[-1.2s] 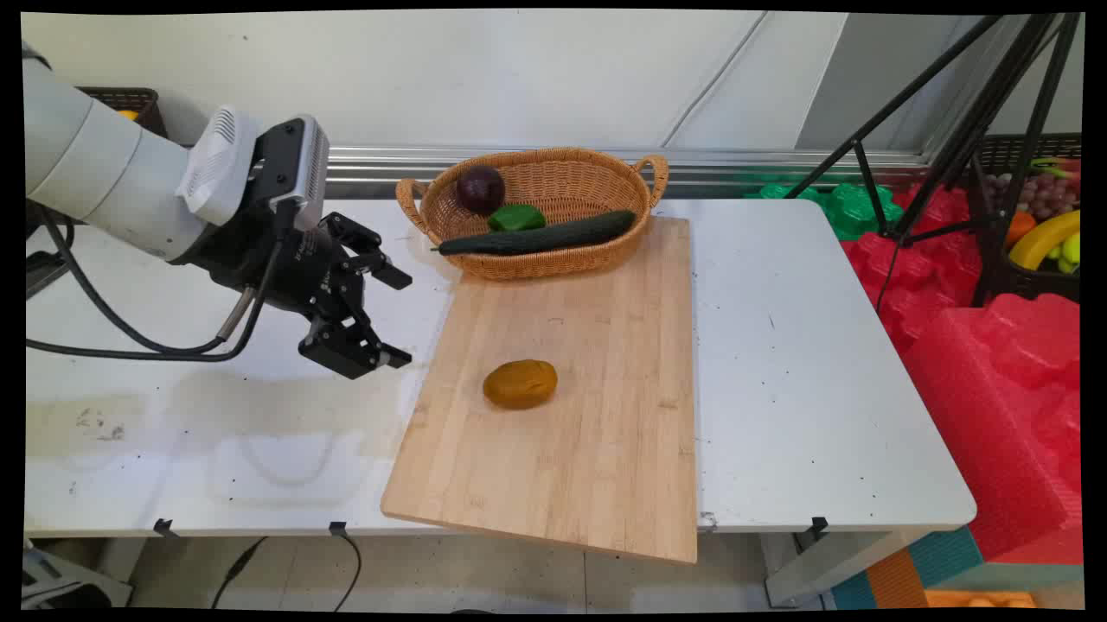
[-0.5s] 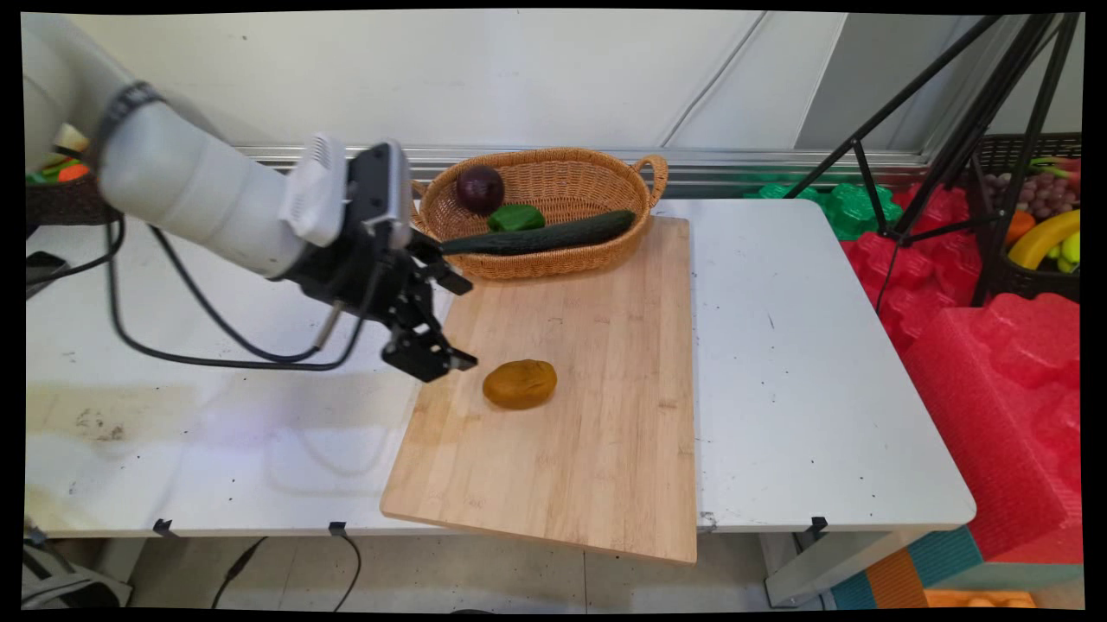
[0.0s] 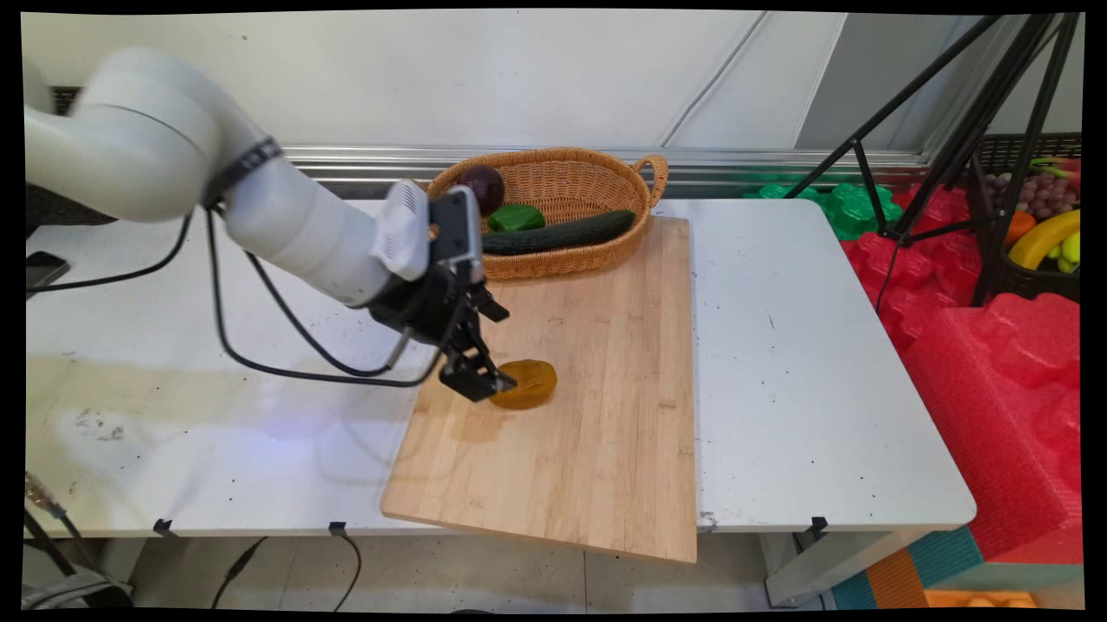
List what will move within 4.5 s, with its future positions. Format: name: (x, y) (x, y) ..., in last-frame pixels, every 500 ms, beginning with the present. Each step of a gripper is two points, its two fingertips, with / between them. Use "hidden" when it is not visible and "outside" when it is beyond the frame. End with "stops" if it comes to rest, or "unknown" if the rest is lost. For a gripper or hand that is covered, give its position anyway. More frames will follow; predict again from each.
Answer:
brown potato: (519, 384) (519, 384) (520, 382) (535, 336) (569, 225) (567, 145) (561, 136) (563, 154) (566, 178) (571, 199)
black robot gripper: (514, 384)/(505, 314) (527, 394)/(517, 338) (539, 401)/(528, 356) (553, 356)/(541, 313) (585, 245)/(571, 205) (591, 154)/(577, 124) (585, 143)/(571, 118) (585, 159)/(571, 137) (587, 180)/(573, 161) (593, 197)/(578, 178)

